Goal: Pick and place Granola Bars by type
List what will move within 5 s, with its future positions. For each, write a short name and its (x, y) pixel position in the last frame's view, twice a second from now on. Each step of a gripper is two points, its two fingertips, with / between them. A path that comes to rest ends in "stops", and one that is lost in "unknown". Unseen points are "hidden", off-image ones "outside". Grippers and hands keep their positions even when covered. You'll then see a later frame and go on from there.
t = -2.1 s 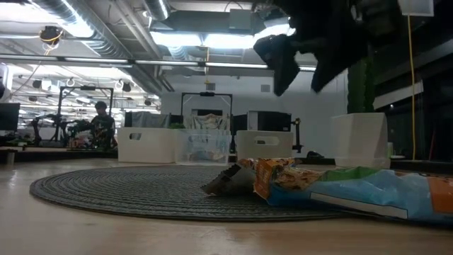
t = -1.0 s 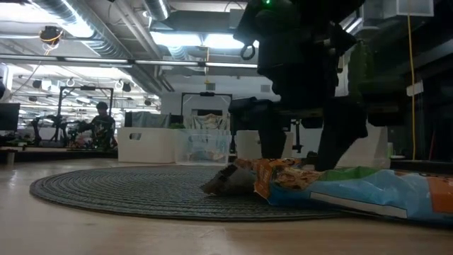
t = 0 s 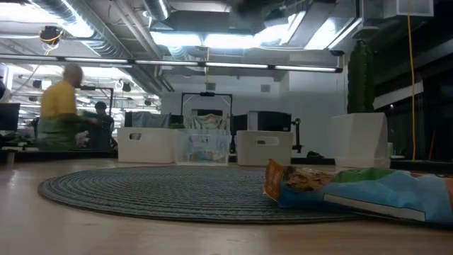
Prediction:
brown and silver wrapped granola bar: hidden hidden (229, 52) (208, 102) (201, 143) (201, 152) stops
robot's left gripper: outside outside (155, 3)/outside (158, 9)/outside (157, 9)/outside (158, 8)/outside (156, 10)/(159, 1) (156, 10)/(159, 1) (156, 12)/(159, 3) (145, 22)/(150, 13) (138, 28)/(143, 20)
robot's right gripper: (238, 16)/(237, 17) (243, 7)/(244, 9) (226, 33)/(226, 35) (215, 115)/(216, 116) (214, 116)/(218, 118) (226, 82)/(231, 86) outside outside outside/(448, 3) outside/(386, 9) outside/(390, 174)

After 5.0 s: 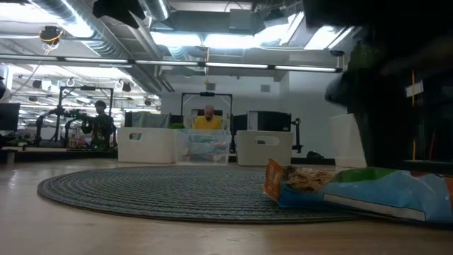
blue and orange wrapped granola bar: (369, 193) (365, 192) (385, 48) hidden hidden hidden (232, 3) hidden (205, 8) (203, 87) (205, 124)
round gray woven placemat: (223, 194) (223, 195) (246, 203) stops
robot's left gripper: (138, 28)/(143, 20) (139, 28)/(144, 19) (139, 28)/(144, 19) outside outside outside outside outside outside (208, 78)/(208, 78) (206, 112)/(208, 109)
robot's right gripper: outside/(390, 174) (433, 212)/(391, 203) (397, 62)/(393, 63) outside outside outside outside outside outside outside outside

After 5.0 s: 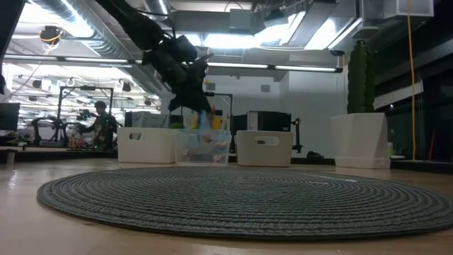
blue and orange wrapped granola bar: (205, 124) (215, 145) stops
robot's left gripper: (206, 112)/(208, 109) (190, 50)/(192, 34) outside (122, 39)/(121, 22) (128, 86)/(130, 76) (130, 92)/(130, 83) (129, 84)/(128, 73) (120, 54)/(108, 37) (120, 55)/(107, 38) (120, 60)/(107, 52) (120, 60)/(107, 52)

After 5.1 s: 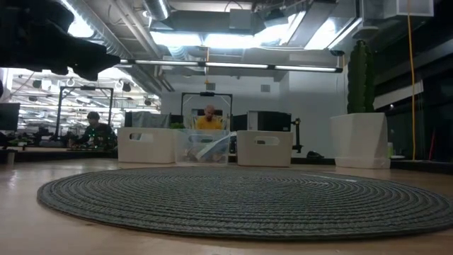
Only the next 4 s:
robot's right gripper: outside outside outside outside/(368, 6) (390, 9)/(372, 24) (389, 27)/(372, 45) (399, 17)/(379, 34) stops

